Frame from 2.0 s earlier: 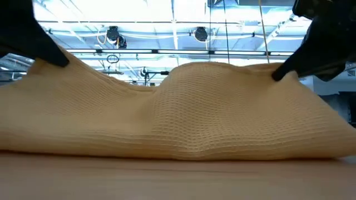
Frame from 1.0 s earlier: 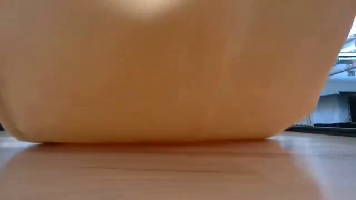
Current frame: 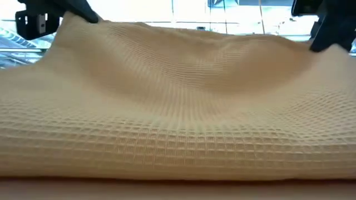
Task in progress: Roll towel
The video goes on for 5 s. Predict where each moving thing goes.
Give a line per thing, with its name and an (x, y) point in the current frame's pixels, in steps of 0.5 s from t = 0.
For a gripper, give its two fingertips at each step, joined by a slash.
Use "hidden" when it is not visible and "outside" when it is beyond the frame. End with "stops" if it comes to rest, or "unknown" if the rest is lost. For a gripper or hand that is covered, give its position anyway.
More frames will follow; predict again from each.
yellow waffle-weave towel: (177, 108) (178, 122) (177, 134) (176, 139) (175, 141) (175, 142) (175, 141) (175, 141) (174, 140) stops
robot's left gripper: (97, 23)/(97, 22) (98, 57)/(98, 56) (107, 86)/(108, 86) (112, 96)/(113, 96) (109, 102)/(109, 102) (115, 107)/(116, 107) (117, 107)/(117, 107) (117, 107)/(117, 107) (120, 97)/(121, 97) (118, 102)/(118, 102) (111, 105)/(112, 105)
robot's right gripper: (314, 52)/(314, 52) (295, 86)/(295, 86) (287, 111)/(287, 111) (281, 121)/(281, 121) (277, 119)/(278, 121) (290, 103)/(292, 108) (286, 121)/(290, 127) (278, 123)/(282, 126) (277, 116)/(277, 116) (273, 121)/(274, 121) (269, 99)/(273, 106)

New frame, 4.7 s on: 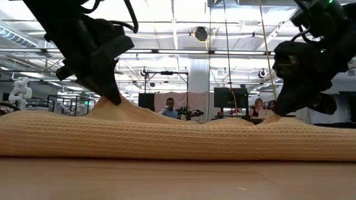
robot's left gripper: (117, 103)/(118, 103) (106, 105)/(109, 106) (79, 86)/(87, 91) (92, 97)/(99, 93) (77, 135)/(79, 134) (79, 87)/(79, 83) (45, 146)/(45, 145) (93, 68)/(93, 62) (117, 110)/(119, 104) (196, 82)/(198, 80) (199, 105)/(199, 104)
robot's right gripper: (273, 112)/(275, 115) (269, 94)/(272, 101) (271, 89)/(274, 96) (270, 84)/(273, 92) (256, 88)/(259, 96) (251, 72)/(254, 83) (250, 66)/(251, 76) (257, 68)/(257, 69) (276, 84)/(276, 84) (284, 71)/(284, 71) (272, 93)/(272, 93)

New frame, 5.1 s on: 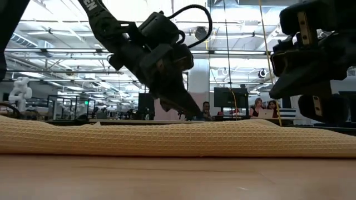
yellow waffle-weave towel: (175, 139) (175, 139) (173, 139) (172, 139) (167, 137) (167, 136) (166, 137) (166, 137) (160, 137) stops
robot's left gripper: (198, 112)/(198, 110) (188, 136)/(188, 136) (196, 110)/(197, 109) (189, 133)/(190, 135) (190, 130)/(191, 130) (185, 129)/(186, 129) (194, 102)/(197, 100) (184, 136)/(185, 135) (181, 137)/(182, 136) (189, 114)/(191, 112) (167, 130)/(168, 129)
robot's right gripper: (272, 96)/(272, 96) (289, 125)/(289, 125) (266, 98)/(266, 98) (263, 91)/(263, 91) (274, 114)/(274, 114) (286, 152)/(286, 152) (278, 146)/(278, 146) (267, 122)/(267, 122) (264, 134)/(264, 134) (244, 121)/(244, 121) (244, 131)/(244, 131)

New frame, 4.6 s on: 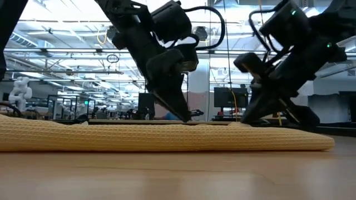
robot's left gripper: (187, 119)/(188, 118) (167, 123)/(168, 122) (153, 114)/(153, 111) (164, 105)/(166, 100) (170, 68)/(174, 63) (134, 79)/(140, 73) (125, 82)/(133, 76) (126, 84)/(132, 79) (123, 82)/(125, 79) (88, 97)/(90, 95) (84, 83)/(86, 81)
robot's right gripper: (241, 124)/(241, 124) (236, 119)/(236, 119) (249, 126)/(249, 126) (250, 136)/(250, 136) (252, 99)/(252, 99) (248, 85)/(248, 85) (247, 84)/(248, 86) (248, 80)/(247, 84) (241, 74)/(238, 79) (241, 93)/(238, 97) (230, 81)/(227, 85)

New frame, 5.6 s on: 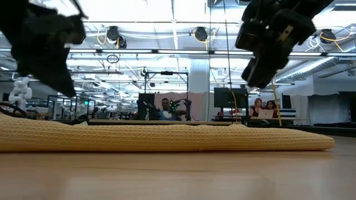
yellow waffle-weave towel: (159, 137) (159, 137) (159, 137) (159, 137) (164, 138) (165, 138) (164, 138) (164, 138) (172, 138) (179, 138) (184, 138)
robot's left gripper: (72, 95)/(74, 94) (69, 96)/(72, 94) (56, 117)/(61, 115) (48, 117)/(74, 110) (75, 128)/(99, 120) (80, 134)/(97, 127) (82, 117)/(92, 113) (75, 133)/(87, 133) (91, 137)/(94, 137) (116, 127)/(118, 126) (122, 124)/(123, 124)
robot's right gripper: (248, 84)/(248, 85) (245, 80)/(245, 80) (229, 68)/(229, 68) (227, 68)/(228, 69) (225, 65)/(225, 66) (225, 64)/(225, 65) (226, 63)/(226, 64) (225, 63)/(226, 64) (226, 63)/(226, 64) (240, 69)/(241, 70) (280, 117)/(281, 117)

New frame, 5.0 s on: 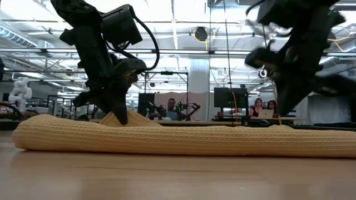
yellow waffle-weave towel: (184, 138) (186, 137) (206, 133) (210, 131) (210, 131) (210, 131) (211, 128) (214, 120) (217, 113) (203, 106) (185, 99)
robot's left gripper: (122, 124)/(123, 124) (116, 125)/(118, 124) (141, 107)/(143, 106) (151, 102)/(152, 101) (152, 102)/(153, 100) (152, 101)/(154, 99) (155, 99)/(157, 97) (156, 99)/(157, 97) (159, 76)/(161, 74) (143, 57)/(144, 56) (123, 61)/(125, 59)
robot's right gripper: (280, 117)/(281, 117) (260, 136)/(261, 136) (243, 88)/(246, 90) (221, 45)/(229, 69) (144, 52)/(146, 73) (122, 112)/(127, 118) (129, 139)/(134, 139) (133, 159)/(135, 158) (158, 100)/(158, 100) (177, 72)/(177, 72) (202, 76)/(202, 76)

